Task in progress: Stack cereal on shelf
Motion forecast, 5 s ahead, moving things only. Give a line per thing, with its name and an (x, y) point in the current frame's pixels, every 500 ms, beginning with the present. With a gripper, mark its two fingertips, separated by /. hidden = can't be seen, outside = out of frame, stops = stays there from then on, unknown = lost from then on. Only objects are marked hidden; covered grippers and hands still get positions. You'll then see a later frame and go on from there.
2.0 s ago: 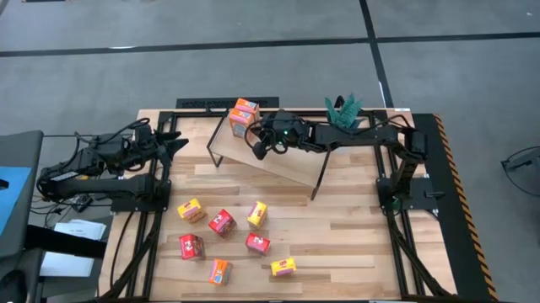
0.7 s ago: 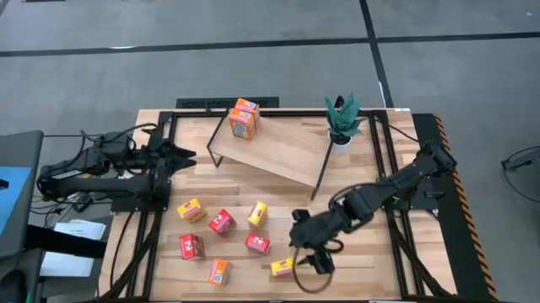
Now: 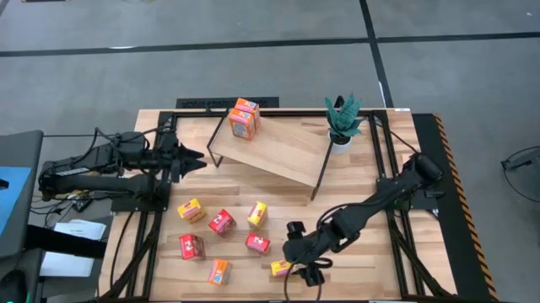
yellow cereal box: (283, 268) (283, 268) (282, 266) (281, 264) (281, 238) (277, 180) (272, 123) stops
robot's right gripper: (293, 276)/(286, 254) (291, 275)/(287, 253) (292, 274)/(288, 253) (291, 269)/(289, 257) (291, 245)/(289, 232) (288, 160)/(292, 150) (277, 128)/(282, 118) (273, 130)/(278, 121) stops

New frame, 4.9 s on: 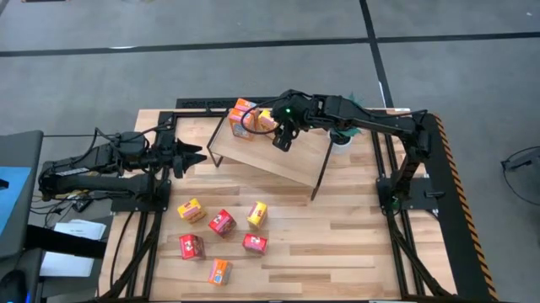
robot's right gripper: (273, 131)/(279, 118) (278, 126)/(284, 113) (287, 129)/(289, 123) (288, 128)/(289, 126) (285, 125)/(285, 124) (286, 124)/(286, 122) (285, 123)/(286, 122) (285, 121)/(285, 120) (287, 126)/(287, 125) (282, 124)/(283, 122) (283, 123)/(284, 122)

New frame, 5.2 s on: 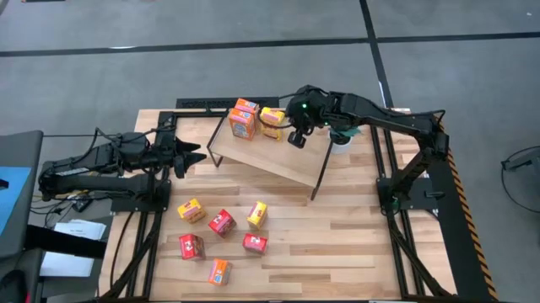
yellow cereal box: (257, 215) (257, 215) (257, 215) (257, 214) (257, 214) (256, 213) (255, 213) (256, 205) (265, 169) (273, 137) (273, 135)
robot's left gripper: (201, 146)/(206, 155) (204, 154)/(207, 163) (206, 161)/(206, 171) (205, 161)/(206, 170) (205, 158)/(206, 167) (205, 157)/(207, 166) stops
robot's right gripper: (289, 123)/(290, 121) (285, 169)/(285, 164) (269, 230)/(262, 215) (264, 216)/(253, 201) (265, 216)/(254, 202) (265, 214)/(255, 200) (264, 215)/(256, 202) (263, 211)/(258, 202) (269, 173)/(269, 161) (279, 140)/(282, 131) (279, 138)/(282, 128)

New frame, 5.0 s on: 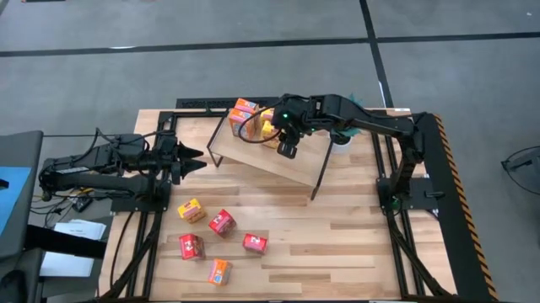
robot's left gripper: (204, 153)/(207, 163) (204, 153)/(207, 163) (204, 153)/(207, 163) (204, 153)/(207, 163) (204, 153)/(207, 163) (204, 151)/(207, 161) (204, 151)/(207, 161) (204, 151)/(207, 161) (204, 152)/(207, 161) (205, 173)/(202, 181) (211, 172)/(210, 182)
robot's right gripper: (279, 138)/(282, 128) (278, 140)/(283, 127) (285, 142)/(289, 128) (285, 146)/(287, 138) (282, 136)/(283, 133) (282, 134)/(283, 130) (280, 139)/(281, 136) (278, 136)/(279, 133) (282, 141)/(283, 138) (290, 194)/(289, 184) (274, 240)/(274, 222)

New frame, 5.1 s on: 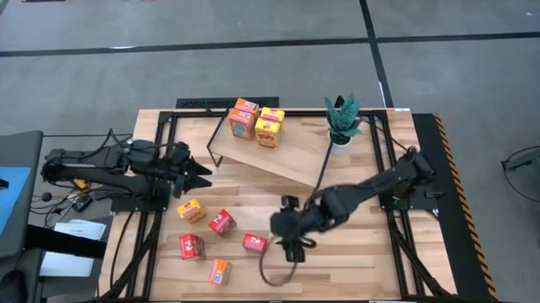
red cereal box: (255, 244) (254, 244) (251, 242) (258, 242) (263, 240) stops
robot's left gripper: (213, 173)/(213, 183) (216, 176)/(215, 187) (215, 177)/(214, 187) (215, 177)/(215, 187) (216, 179)/(216, 190) (223, 183)/(225, 195) (229, 188)/(232, 200) (218, 183)/(220, 198) (204, 180)/(204, 194) (198, 177)/(199, 191) (198, 176)/(199, 190)
robot's right gripper: (276, 244)/(276, 227) (263, 254)/(265, 237) (261, 252)/(264, 236) (260, 247)/(265, 231) (266, 249)/(273, 234) (279, 241)/(279, 240) (279, 238)/(280, 237) (259, 239)/(260, 236) (234, 217)/(232, 196) (223, 218)/(217, 197) (220, 226)/(212, 204)

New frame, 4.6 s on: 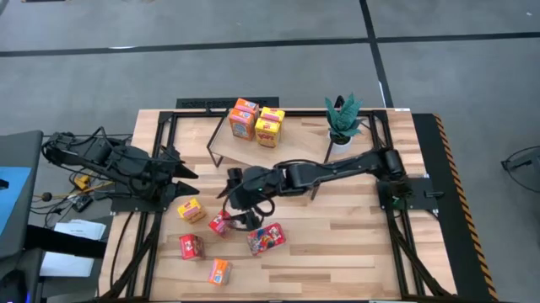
red cereal box: (222, 223) (222, 223) (222, 223) (222, 223) (222, 223) (222, 224) (223, 225) (225, 225) (254, 176) (287, 141) (300, 127)
robot's left gripper: (198, 177)/(199, 191) (198, 176)/(199, 190) (197, 176)/(198, 190) (197, 175)/(199, 188) (197, 174)/(199, 188) (197, 174)/(199, 188) (197, 174)/(199, 188) (197, 174)/(199, 188) (197, 172)/(200, 186) (197, 168)/(201, 182) (197, 166)/(201, 179)
robot's right gripper: (224, 219)/(217, 197) (221, 227)/(212, 206) (226, 222)/(216, 202) (226, 223)/(217, 204) (226, 229)/(216, 211) (228, 226)/(220, 211) (229, 225)/(223, 213) (232, 223)/(228, 212) (257, 179)/(257, 167) (305, 132)/(312, 122) (305, 131)/(314, 121)

